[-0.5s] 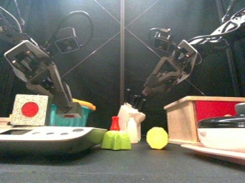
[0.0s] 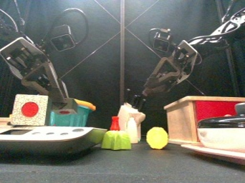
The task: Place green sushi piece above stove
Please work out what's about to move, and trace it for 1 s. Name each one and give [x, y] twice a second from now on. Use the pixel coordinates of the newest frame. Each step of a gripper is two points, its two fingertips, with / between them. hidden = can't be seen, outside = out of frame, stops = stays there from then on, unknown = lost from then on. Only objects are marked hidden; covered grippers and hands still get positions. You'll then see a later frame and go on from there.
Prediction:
green sushi piece with red centre: [64, 106] [64, 117] [65, 126]
left gripper: [60, 107]/[67, 105] [62, 120]/[65, 117] [61, 123]/[65, 120]

